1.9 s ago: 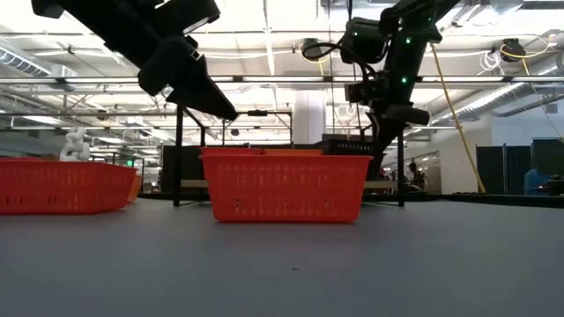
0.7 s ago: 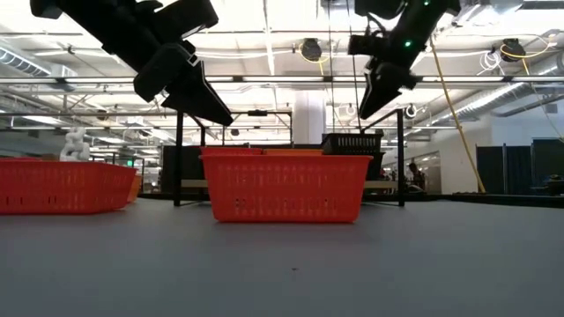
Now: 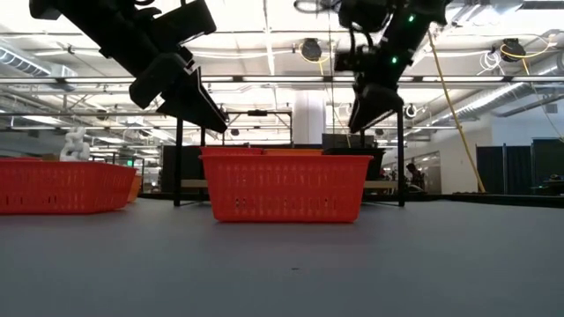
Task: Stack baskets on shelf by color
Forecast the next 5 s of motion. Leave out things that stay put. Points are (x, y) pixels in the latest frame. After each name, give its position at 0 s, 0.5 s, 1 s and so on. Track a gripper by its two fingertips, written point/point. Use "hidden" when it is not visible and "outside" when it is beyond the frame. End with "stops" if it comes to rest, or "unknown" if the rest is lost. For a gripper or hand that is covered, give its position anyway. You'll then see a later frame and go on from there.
orange plastic basket: (294, 186) (294, 186) (294, 186) (308, 144) (301, 46) (297, 100) (295, 136) stops
robot's left gripper: (225, 120)/(226, 128) (226, 119)/(228, 127) (228, 121)/(231, 130) (227, 122)/(230, 130) (229, 121)/(233, 129) (229, 124)/(233, 133) (222, 131)/(225, 140) stops
robot's right gripper: (352, 132)/(351, 127) (358, 164)/(348, 158) (350, 180)/(342, 174) (357, 165)/(356, 164) (315, 24)/(315, 24) (289, 99)/(289, 99) (289, 136)/(289, 136) stops

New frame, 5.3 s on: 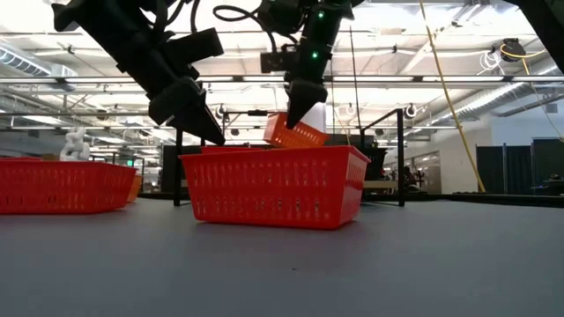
orange plastic basket: (295, 135) (303, 139) (300, 147) (299, 157) (299, 161) stops
red plastic basket: (275, 187) (275, 187) (275, 187) (275, 187) (276, 184) (277, 180) (272, 160) (252, 98) (243, 77) (231, 131) (233, 143)
robot's left gripper: (222, 132)/(225, 142) (222, 132)/(225, 142) (215, 137)/(218, 147) (211, 139)/(214, 149) (192, 141)/(196, 151) (217, 108)/(220, 112) (220, 106)/(223, 111) (167, 118)/(178, 120) (162, 114)/(172, 116) (159, 114)/(170, 117) (154, 115)/(165, 118)
robot's right gripper: (291, 129)/(291, 128) (298, 132)/(298, 131) (285, 128)/(285, 124) (272, 136)/(272, 134) (307, 117)/(307, 118) (375, 131)/(360, 134) (364, 166)/(345, 165) (289, 85)/(289, 85) (253, 79)/(253, 79) (243, 131)/(243, 131) (242, 135)/(242, 134)

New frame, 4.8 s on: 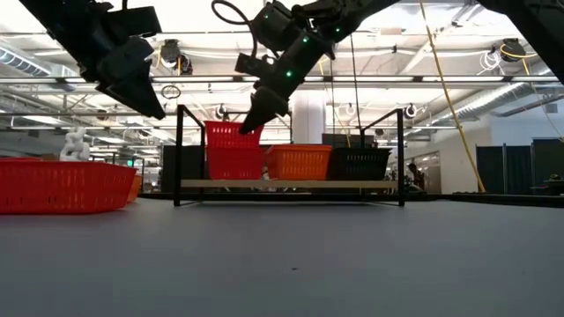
red plastic basket: (234, 137) (232, 152) (231, 160) stops
red plastic basket: (55, 187) (55, 187) (55, 187) (55, 187) (55, 187) (55, 187) (55, 187) (53, 187) (47, 187) stops
robot's left gripper: (154, 115)/(164, 118) (153, 115)/(164, 118) (143, 118)/(154, 121) (131, 122)/(140, 125) (133, 125)/(144, 126) (117, 134)/(125, 135) (106, 132)/(114, 139) (46, 169)/(50, 178) (28, 168)/(26, 177) stops
robot's right gripper: (243, 134)/(243, 134) (239, 134)/(240, 133) (225, 110)/(229, 109) (259, 69)/(257, 75) (267, 76)/(264, 81) (262, 79)/(262, 85) (111, 48)/(121, 61) outside outside outside outside

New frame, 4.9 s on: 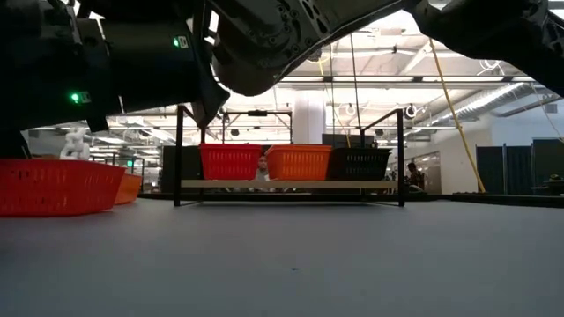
red plastic basket: (44, 187) (37, 187) (33, 187) stops
black plastic basket: hidden hidden hidden hidden hidden hidden hidden (27, 197) (111, 189) (230, 169) (268, 198)
robot's left gripper: (29, 168)/(27, 176) (13, 170)/(8, 178) outside outside (12, 138)/(3, 142) outside outside outside (68, 222)/(19, 232) (161, 180)/(139, 178) (130, 199)/(99, 203)
robot's right gripper: outside outside outside outside outside outside outside/(54, 149) (104, 96)/(138, 139) (141, 56)/(165, 107) outside/(166, 47) outside/(237, 39)

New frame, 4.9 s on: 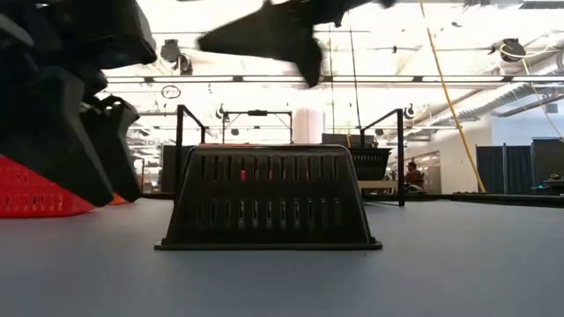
black plastic basket: (268, 198) (268, 198) (268, 198) (260, 178) (253, 157) (245, 137) (282, 160) (304, 153) (310, 151) stops
robot's left gripper: (138, 197)/(109, 200) (122, 199)/(87, 203) (148, 187)/(115, 189) (217, 164)/(199, 160) (216, 221)/(199, 229) (227, 211)/(215, 217) (220, 216)/(207, 223) (241, 200)/(236, 198) (235, 202)/(230, 199) (236, 198)/(232, 189) (230, 192)/(219, 179)
robot's right gripper: outside/(197, 26) (319, 72)/(331, 102) (377, 157)/(387, 183) (345, 188)/(357, 204) (293, 131)/(301, 155) (267, 34)/(272, 67) (291, 44)/(295, 68) outside/(314, 37) outside outside (212, 46)/(241, 113)

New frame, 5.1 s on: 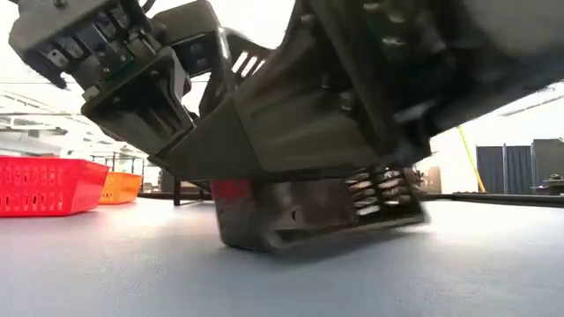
black plastic basket: (308, 150) (306, 109) (304, 40) (323, 71) (341, 119) (348, 137) (354, 147) stops
robot's left gripper: (229, 191)/(216, 177) (222, 192)/(203, 179) (228, 199)/(215, 193) (231, 198)/(216, 194) (237, 197)/(227, 193) (239, 197)/(230, 192) (239, 197)/(230, 192) (235, 200)/(227, 195) (198, 145)/(195, 145) (192, 148)/(191, 158) (191, 157)/(187, 171)
robot's right gripper: (195, 97)/(237, 138) (249, 120)/(256, 124) (295, 26)/(295, 26) (318, 78)/(318, 78) (350, 134)/(350, 134) (355, 141)/(354, 141) (357, 145)/(355, 144) (341, 122)/(341, 119) (316, 89)/(320, 91) (251, 80)/(255, 85) (244, 76)/(249, 75)

